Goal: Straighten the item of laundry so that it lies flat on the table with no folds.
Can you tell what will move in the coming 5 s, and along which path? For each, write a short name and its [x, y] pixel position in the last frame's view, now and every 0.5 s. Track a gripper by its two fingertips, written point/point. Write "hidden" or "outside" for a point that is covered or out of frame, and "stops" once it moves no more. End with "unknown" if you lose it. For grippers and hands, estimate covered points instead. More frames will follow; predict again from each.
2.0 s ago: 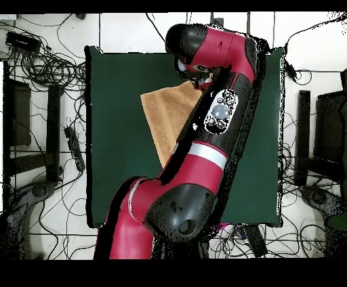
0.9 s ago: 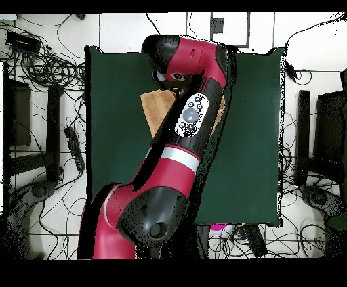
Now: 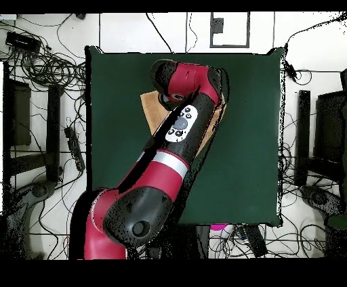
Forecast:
gripper: [196, 114]/[199, 123] [203, 122]/[205, 131] [203, 122]/[205, 130] [213, 124]/[215, 133] [226, 132]/[229, 143] [224, 124]/[227, 134] [219, 105]/[222, 115] [211, 90]/[215, 101] [207, 94]/[211, 104] [202, 104]/[206, 113] [201, 111]/[205, 120]

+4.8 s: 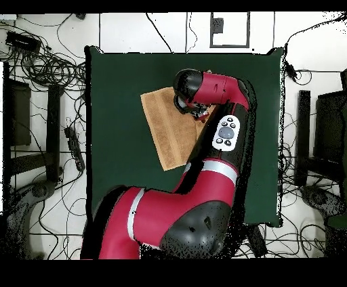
gripper: [201, 109]/[205, 118] [201, 111]/[205, 119] [201, 111]/[205, 120] [202, 115]/[206, 124] [206, 110]/[210, 120] [210, 102]/[214, 112] [209, 109]/[213, 119] [208, 115]/[211, 124] [208, 116]/[211, 125] [208, 118]/[212, 127] [214, 124]/[218, 134]

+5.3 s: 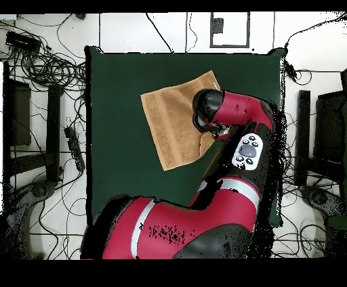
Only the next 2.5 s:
gripper: [221, 128]/[225, 138] [226, 131]/[229, 140] [230, 134]/[234, 143] [251, 139]/[255, 148] [265, 129]/[270, 140] [258, 110]/[263, 121]

